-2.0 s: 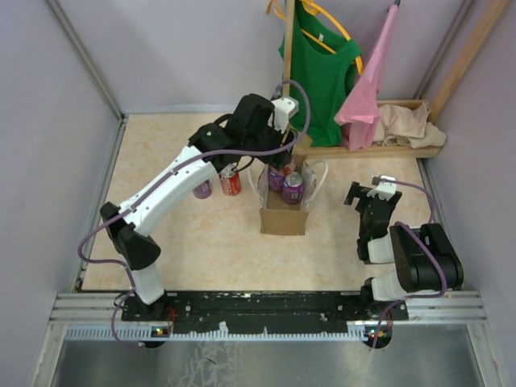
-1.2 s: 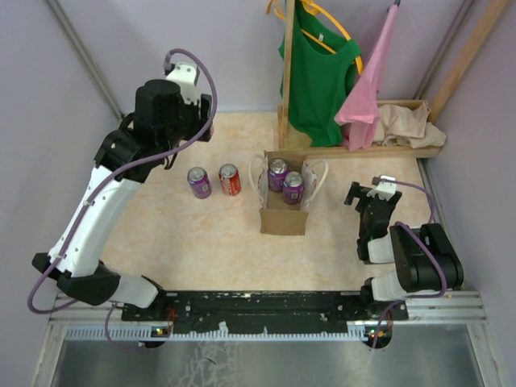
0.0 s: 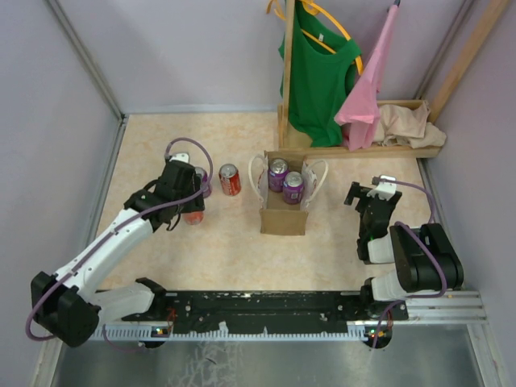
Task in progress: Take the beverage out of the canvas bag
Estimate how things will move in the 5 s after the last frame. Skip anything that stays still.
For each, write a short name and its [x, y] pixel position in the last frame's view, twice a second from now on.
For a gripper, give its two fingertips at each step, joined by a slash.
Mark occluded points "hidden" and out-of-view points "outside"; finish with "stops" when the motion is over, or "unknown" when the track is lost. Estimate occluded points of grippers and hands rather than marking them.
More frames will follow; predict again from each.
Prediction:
purple soda can: [293, 188] [293, 188] [293, 188] [293, 188] [293, 188] [293, 188] [293, 188] [293, 188] [293, 189] [293, 190] [297, 164]
robot's left gripper: [179, 202]/[200, 201] [180, 207]/[200, 204] [178, 208]/[205, 204] [184, 164]/[211, 162] [250, 137]/[278, 149] [278, 158]/[299, 175] [289, 168]/[304, 187] [290, 174]/[302, 194] [292, 175]/[301, 193] [293, 177]/[300, 189] [297, 151]/[307, 166]

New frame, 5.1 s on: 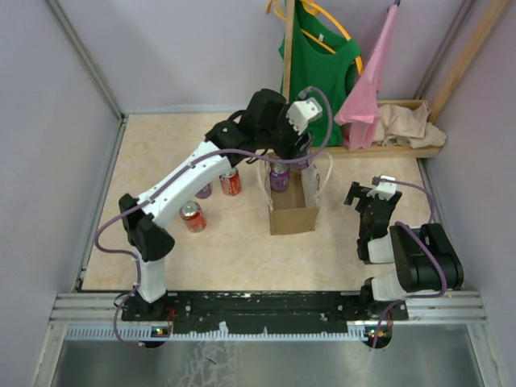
purple soda can: [299, 154] hidden hidden [222, 200] [226, 206] stops
robot's left gripper: [294, 137]/[305, 153] [248, 108]/[266, 123] [207, 155]/[227, 164] [214, 190]/[231, 196] [217, 196]/[234, 200] [213, 196]/[239, 202] [216, 156]/[244, 163] [275, 130]/[296, 149] [300, 156]/[313, 170] [281, 158]/[297, 170] [277, 158]/[294, 170]

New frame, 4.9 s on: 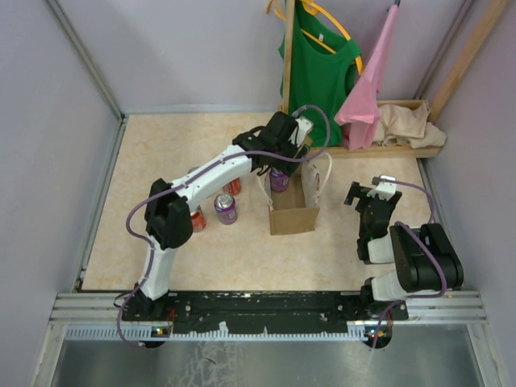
purple soda can: [279, 175] [279, 175] [279, 175] [279, 175] [280, 176] [281, 173] [287, 153] [247, 165] [201, 187] [206, 217] [214, 232]
robot's left gripper: [277, 157]/[294, 169] [273, 159]/[290, 171] [272, 162]/[290, 175] [272, 165]/[289, 177] [273, 167]/[288, 177] [271, 167]/[286, 178] [277, 141]/[295, 153] [252, 127]/[274, 141] [189, 175]/[213, 183] [193, 212]/[215, 218] [202, 225]/[222, 231]

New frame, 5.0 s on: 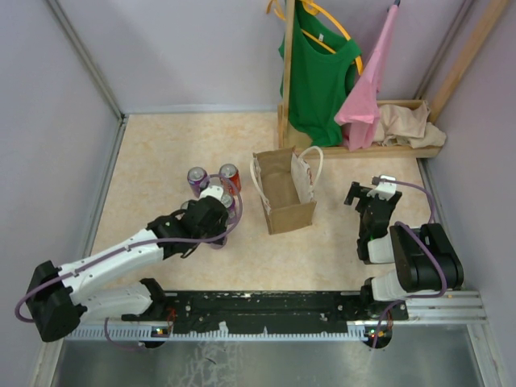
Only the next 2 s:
robot's left gripper: [202, 226]/[223, 231] [202, 227]/[228, 232] [206, 212]/[234, 218] [162, 159]/[191, 155] [124, 163]/[150, 150]

